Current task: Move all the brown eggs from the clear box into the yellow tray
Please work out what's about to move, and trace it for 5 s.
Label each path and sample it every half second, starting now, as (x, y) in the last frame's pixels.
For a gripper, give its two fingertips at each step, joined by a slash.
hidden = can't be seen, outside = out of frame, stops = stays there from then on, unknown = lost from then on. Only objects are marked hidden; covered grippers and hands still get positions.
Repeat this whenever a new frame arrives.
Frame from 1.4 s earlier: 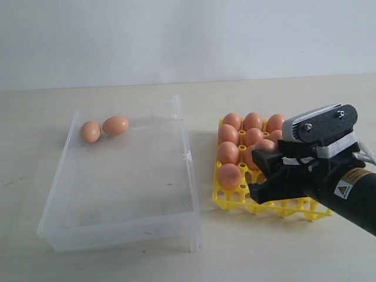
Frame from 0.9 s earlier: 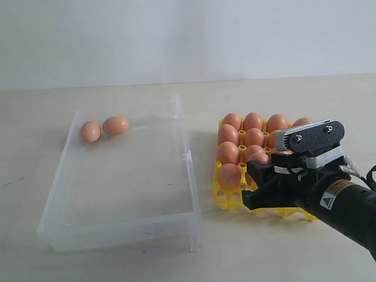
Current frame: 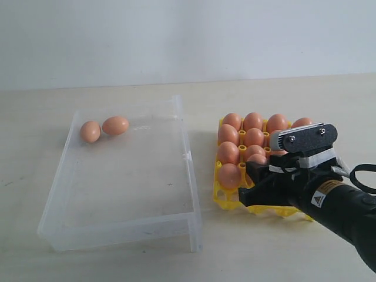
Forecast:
brown egg: (257, 166) (257, 170) (256, 173) (256, 177) (256, 177) (256, 177) (256, 177) hidden hidden hidden (256, 177)
robot's right gripper: (247, 168)/(270, 162) (242, 181)/(275, 172) (254, 106)/(268, 100) (127, 118)/(128, 112) (89, 137)/(97, 106) (99, 137)/(109, 111) (108, 133)/(119, 109) (108, 140)/(119, 116) (105, 136)/(115, 116) (92, 121)/(109, 104) (175, 88)/(199, 73)

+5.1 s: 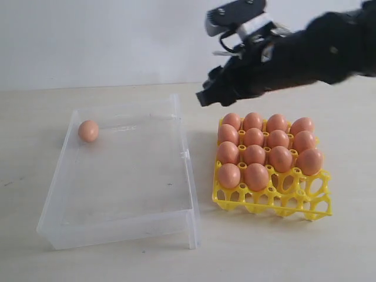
brown egg: hidden hidden (298, 173) (290, 174) (284, 176) (283, 179) (283, 178) (284, 177) hidden hidden hidden
robot's right gripper: (210, 92)/(236, 80) (289, 143)/(319, 145) (286, 158)/(313, 167) (277, 158)/(302, 169) (273, 162)/(297, 173) (268, 161)/(297, 175) (265, 74)/(286, 77) (152, 42)/(153, 42) (76, 119)/(76, 119) (77, 119)/(106, 126) (79, 119)/(108, 126)

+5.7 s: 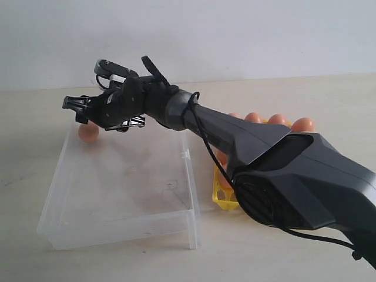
brown egg: (88, 131) (88, 131) (88, 131) (87, 130) (87, 130) (87, 130) (89, 129) (93, 126) (90, 108) (84, 79) (83, 48)
robot's right gripper: (80, 117)/(108, 124) (80, 121)/(108, 127) (80, 123)/(107, 128) (94, 128)/(94, 128) (79, 118)/(103, 122) (78, 118)/(104, 122) (79, 126)/(105, 131) (77, 120)/(99, 123) (87, 109)/(110, 105) (74, 76)/(96, 77) (71, 19)/(94, 26)

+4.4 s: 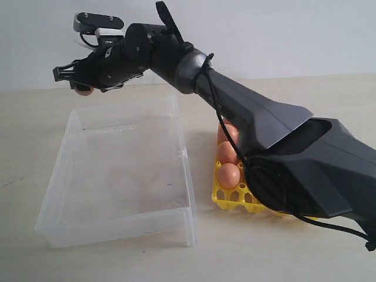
brown egg: (84, 85) (83, 54) (83, 24) hidden hidden hidden hidden hidden hidden (363, 71) (366, 108)
robot's right gripper: (75, 83)/(98, 83) (71, 37)/(94, 41) (75, 11)/(96, 21) (63, 38)/(87, 39) outside outside outside outside outside (331, 63)/(366, 56) (352, 122)/outside

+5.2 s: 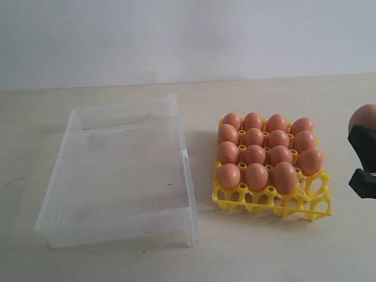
brown egg: (368, 126) (344, 143) (331, 158) (318, 172) (312, 172) (317, 173) (315, 176) (314, 179) stops
robot's right gripper: (351, 132)/outside (328, 149)/(358, 151) (305, 163)/(333, 165) (304, 178)/(332, 180) (298, 177)/(326, 179) (303, 177)/(331, 180) (297, 180)/(335, 184) (355, 85)/(370, 84) outside outside outside

